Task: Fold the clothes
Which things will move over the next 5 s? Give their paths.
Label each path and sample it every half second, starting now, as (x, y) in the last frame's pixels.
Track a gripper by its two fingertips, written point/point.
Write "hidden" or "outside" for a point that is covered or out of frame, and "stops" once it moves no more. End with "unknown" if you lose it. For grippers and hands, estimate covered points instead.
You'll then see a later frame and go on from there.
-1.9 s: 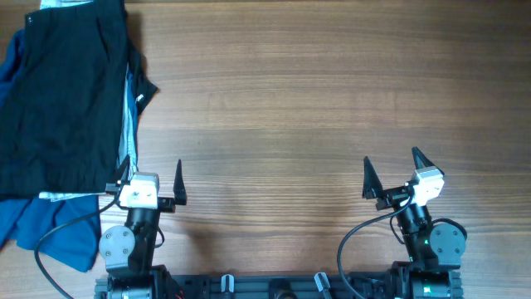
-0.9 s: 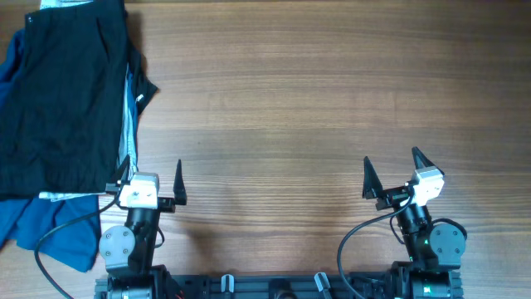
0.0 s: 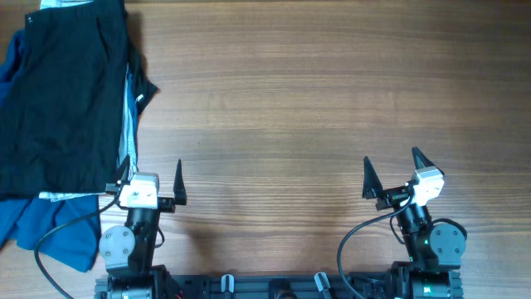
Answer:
robot's left gripper: (129, 157)/(177, 161) (129, 157)/(177, 161) (129, 157)/(177, 161) (129, 157)/(176, 161) (123, 151)/(171, 153) (113, 100)/(161, 97) (110, 57)/(153, 52) (107, 44)/(143, 38) (117, 56)/(127, 55) (111, 56)/(124, 54) (118, 62)/(127, 61)
robot's right gripper: (368, 159)/(412, 148) (368, 159)/(412, 148) (368, 159)/(412, 148) (368, 158)/(410, 148) (359, 161)/(402, 141) (338, 98)/(379, 75) (298, 87)/(333, 66) (295, 87)/(324, 67) stops

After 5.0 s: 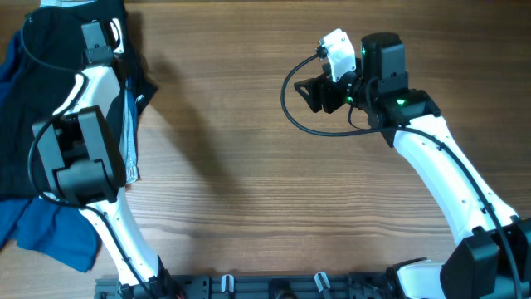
black shorts: (65, 104) (60, 105) (62, 104) (65, 104) (65, 104) (65, 104) (65, 104) (65, 104) (65, 104) (65, 104) (78, 101)
robot's left gripper: (118, 62)/(127, 61) (102, 52)/(102, 52) (160, 23)/(161, 23) (110, 24)/(144, 19) (116, 40)/(137, 35) (124, 42)/(124, 42) (128, 35)/(128, 35) (96, 90)/(123, 82) (86, 101)/(120, 90) (110, 99)/(118, 97) (107, 89)/(108, 89)
robot's right gripper: (297, 85)/(323, 68) (297, 81)/(322, 63) (342, 53)/(369, 44) (337, 61)/(368, 50) (338, 64)/(366, 54) (339, 64)/(366, 54) (339, 61)/(366, 51) (338, 64)/(365, 54) stops

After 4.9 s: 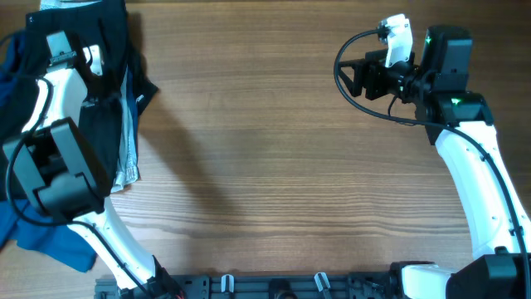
black shorts: (65, 104) (129, 90) (282, 110) (281, 110) (280, 110) (280, 110) (290, 106) (298, 105) (305, 105) (312, 105) (315, 106)
robot's left gripper: (111, 95)/(111, 95) (166, 44)/(166, 44) (324, 74)/(324, 74) (206, 51)/(233, 47) (204, 63)/(235, 61) (202, 64)/(233, 61) (197, 64)/(228, 61) (166, 20)/(202, 16) (171, 33)/(209, 34) (188, 43)/(224, 46) (181, 48)/(215, 48)
robot's right gripper: (337, 66)/(365, 56) (360, 52)/(385, 46) (438, 43)/(470, 44) (391, 57)/(419, 61) (340, 68)/(361, 71) (332, 72)/(347, 74) (348, 61)/(348, 61) outside (336, 4)/(336, 4) (288, 22)/(294, 21) (335, 46)/(372, 56)

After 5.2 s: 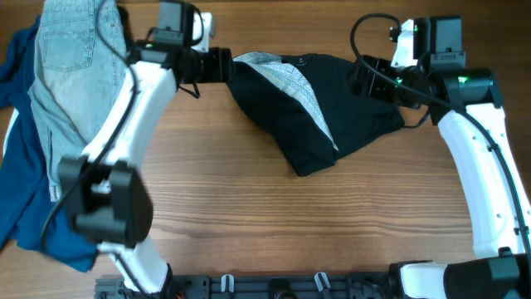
black shorts: (315, 106) (315, 106) (316, 106) (317, 106) (317, 106) (314, 105) (312, 69) (311, 101) (310, 127) (309, 110) (309, 110)
robot's left gripper: (206, 68)/(234, 67) (211, 63)/(236, 65) (242, 67)/(242, 67) (242, 70)/(242, 70) (241, 71)/(242, 71) (236, 71)/(237, 71) outside (131, 46)/(131, 46) (196, 22)/(196, 22) (172, 4)/(209, 4) (152, 49)/(195, 44)
robot's right gripper: (347, 76)/(387, 86) (350, 93)/(391, 99) (351, 104)/(388, 110) (328, 141)/(352, 148) (337, 140)/(361, 147) (362, 134)/(362, 134) (452, 39)/(453, 39) (506, 102)/(506, 102) (424, 43)/(425, 43) (374, 16)/(406, 22) (366, 64)/(404, 74)

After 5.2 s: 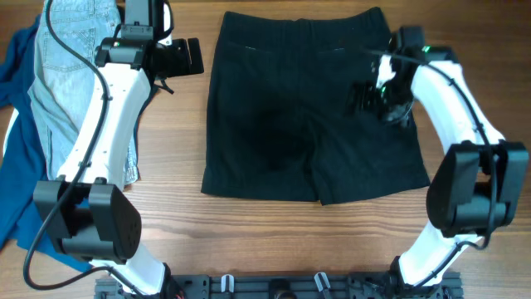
black shorts: (309, 110) (315, 111) (327, 115) (329, 115) (301, 124) (276, 132) (270, 135) (270, 135) (279, 130) (288, 127) (291, 128)
robot's left gripper: (154, 63)/(196, 58) (176, 48)/(217, 50) (218, 36)/(253, 41) (218, 37)/(250, 41) (237, 50)/(237, 50) (159, 123)/(167, 122) (133, 97)/(173, 86) (116, 54)/(160, 38) (122, 51)/(164, 35) (151, 45)/(190, 33) (137, 60)/(179, 53)
robot's right gripper: (346, 115)/(381, 126) (377, 137)/(410, 155) (413, 111)/(445, 133) (398, 83)/(436, 98) (398, 83)/(437, 97) (374, 78)/(412, 89) (362, 114)/(400, 123) (334, 153)/(371, 159) (353, 123)/(386, 136) (392, 66)/(426, 78) (361, 86)/(401, 94)

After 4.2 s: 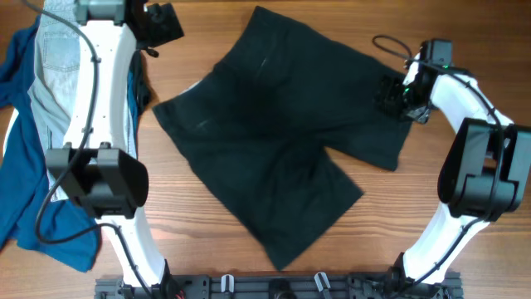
black shorts: (285, 127) (289, 128) (293, 128) (296, 129) (315, 119) (339, 106) (339, 106) (339, 106) (341, 106) (342, 105) (336, 108)
robot's left gripper: (133, 46)/(174, 30) (150, 48)/(191, 41) (108, 62)/(150, 50) (99, 65)/(140, 51) (104, 64)/(145, 51) (131, 79)/(173, 71) (191, 122)/(227, 114) (226, 158)/(252, 146) (239, 160)/(239, 159) (236, 156)/(236, 156) (227, 151)/(227, 150)
robot's right gripper: (375, 97)/(406, 111) (397, 63)/(433, 76) (320, 121)/(357, 120) (317, 172)/(346, 173) (361, 148)/(361, 148) (384, 110)/(409, 118) (406, 129)/(443, 158) (399, 165)/(430, 194) (393, 178)/(420, 212) (400, 185)/(414, 222) (404, 194)/(405, 194)

